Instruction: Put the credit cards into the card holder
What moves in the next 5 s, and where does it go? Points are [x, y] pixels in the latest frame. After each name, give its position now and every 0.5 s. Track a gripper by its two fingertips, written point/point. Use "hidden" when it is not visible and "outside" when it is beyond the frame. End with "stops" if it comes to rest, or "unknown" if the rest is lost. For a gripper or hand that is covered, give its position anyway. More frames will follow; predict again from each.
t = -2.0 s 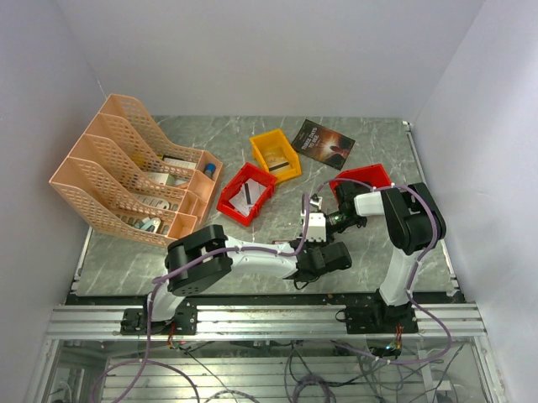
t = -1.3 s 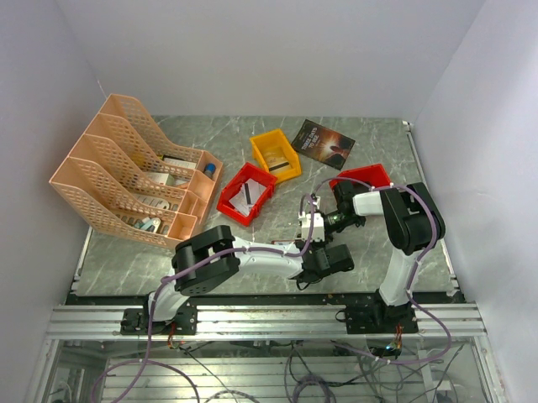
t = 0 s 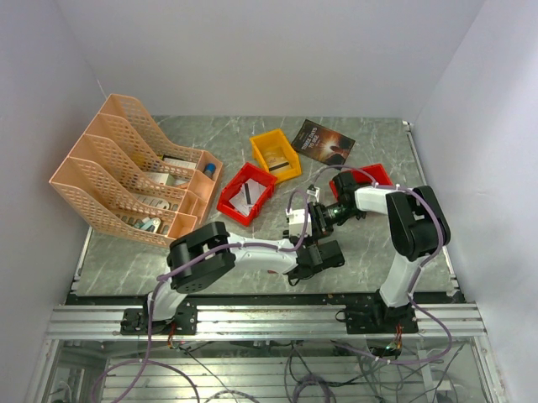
robot's left gripper: [292, 248]/[302, 247] [284, 246]/[294, 245] [256, 257]/[268, 257] [263, 258]/[268, 257] [269, 257]/[273, 257] [270, 256]/[273, 256] [269, 256]/[272, 255] [266, 246]/[275, 246] [255, 221]/[271, 220] [241, 230]/[256, 229] [236, 234]/[252, 234]
robot's right gripper: [298, 241]/[302, 242] [301, 239]/[302, 239] [298, 244]/[298, 244] [295, 250]/[295, 250] [292, 254]/[293, 254] [293, 254]/[293, 253] [292, 247]/[292, 246] [301, 226]/[302, 225] [306, 188]/[309, 163] [295, 150]/[295, 149] [287, 159]/[287, 158]

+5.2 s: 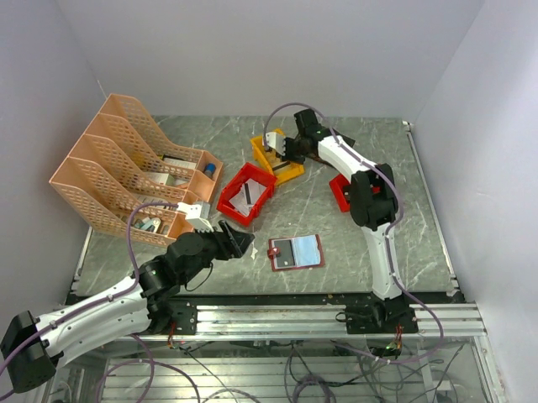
yellow plastic bin: [277, 157] [287, 161] [294, 183] [300, 203] stops
gold credit card with black stripe: [280, 163] hidden hidden hidden [298, 212] stops
robot's left gripper: [235, 234]/[252, 234] [235, 235]/[252, 235] [238, 236]/[254, 236] [246, 241]/[256, 240] [262, 244]/[270, 243] [276, 243]/[285, 242] [281, 235]/[288, 234] stops
robot's right gripper: [286, 161]/[286, 160] [297, 174]/[296, 173] [306, 202]/[305, 201] [288, 220]/[288, 219] [294, 208]/[295, 200] [294, 218]/[297, 208] [294, 218]/[296, 211] [296, 215]/[300, 203] [296, 216]/[299, 206] [296, 215]/[297, 211] [293, 216]/[294, 213]

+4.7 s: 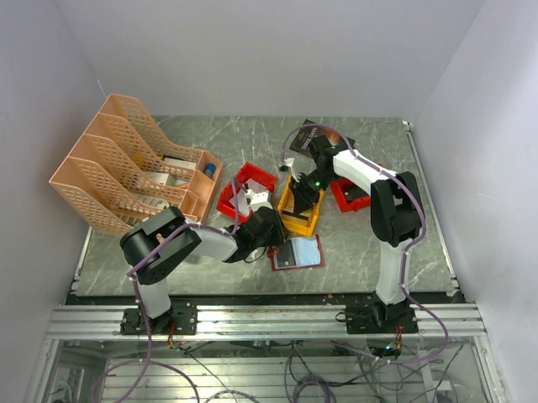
gold credit card with black stripe: [297, 212] [296, 213] [295, 214] [295, 214] [295, 215] [295, 213] [296, 212] [296, 212] [296, 204] [302, 195] [306, 190]
robot's left gripper: [283, 233]/[289, 232] [283, 233]/[288, 232] [283, 233]/[288, 232] [283, 232]/[288, 231] [282, 231]/[288, 230] [283, 230]/[288, 230] [282, 229]/[287, 229] [282, 230]/[287, 229] [277, 226]/[282, 226] [264, 225]/[269, 225] [261, 219]/[267, 218]
robot's right gripper: [294, 215]/[295, 212] [293, 216]/[294, 214] [293, 217]/[293, 214] [292, 221]/[292, 219] [292, 225]/[294, 219] [292, 220]/[294, 217] [294, 216]/[295, 214] [293, 221]/[294, 219] [294, 210]/[294, 210] [304, 192]/[304, 191] [305, 188]/[305, 188]

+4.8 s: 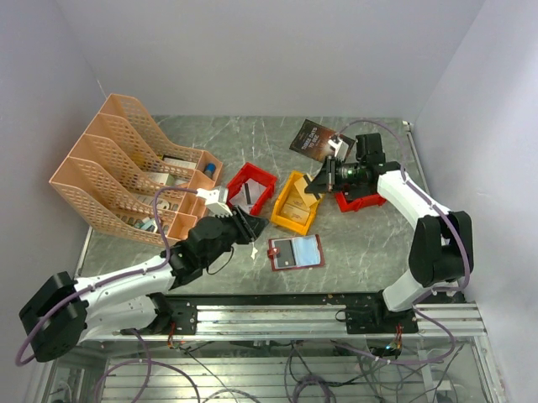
gold credit card with black stripe: [306, 191] [306, 189] [306, 187] [307, 196] [301, 220] [301, 224] [301, 224] [300, 226] [298, 229] stops
robot's left gripper: [261, 220]/[267, 219] [264, 216]/[269, 215] [268, 212]/[273, 211] [268, 214]/[274, 216] [263, 212]/[273, 230] [267, 220]/[279, 247] [269, 226]/[280, 239] [277, 224]/[284, 228] [283, 219]/[288, 222] [288, 223]/[290, 225] [289, 224]/[290, 225]
robot's right gripper: [305, 190]/[306, 191] [305, 186]/[305, 187] [304, 186]/[305, 187] [305, 197]/[305, 196] [308, 220]/[308, 218] [311, 231]/[311, 229] [304, 224]/[304, 223] [299, 225]/[299, 224] [294, 229]/[293, 229] stops

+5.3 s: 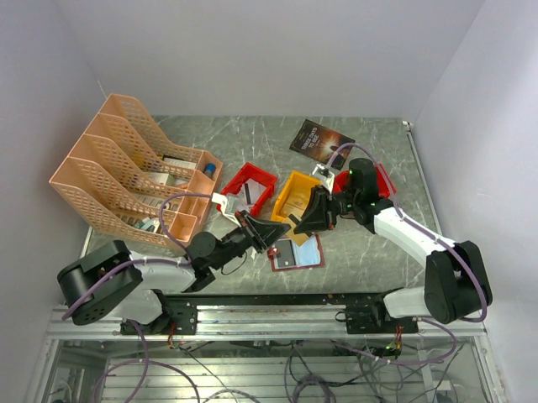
yellow plastic bin: [298, 202] [298, 202] [298, 202] [299, 195] [299, 188] stops
gold credit card with black stripe: [296, 230] [279, 232] [271, 245] [276, 248] [282, 251] [289, 254] [288, 250] [288, 251] [288, 254] stops
robot's left gripper: [289, 225]/[289, 225] [270, 228]/[270, 228] [263, 240]/[263, 240] [269, 245]/[269, 245] [276, 246]/[276, 246] [285, 249]/[285, 249] [283, 244]/[283, 244] [284, 245]/[284, 245] [282, 247]/[282, 247] stops
robot's right gripper: [294, 231]/[293, 230] [301, 216]/[301, 210] [298, 234]/[298, 233] [297, 236]/[297, 235] [296, 218]/[296, 217] [301, 216]/[301, 215] [314, 242]/[314, 240] [317, 246]/[317, 245] stops

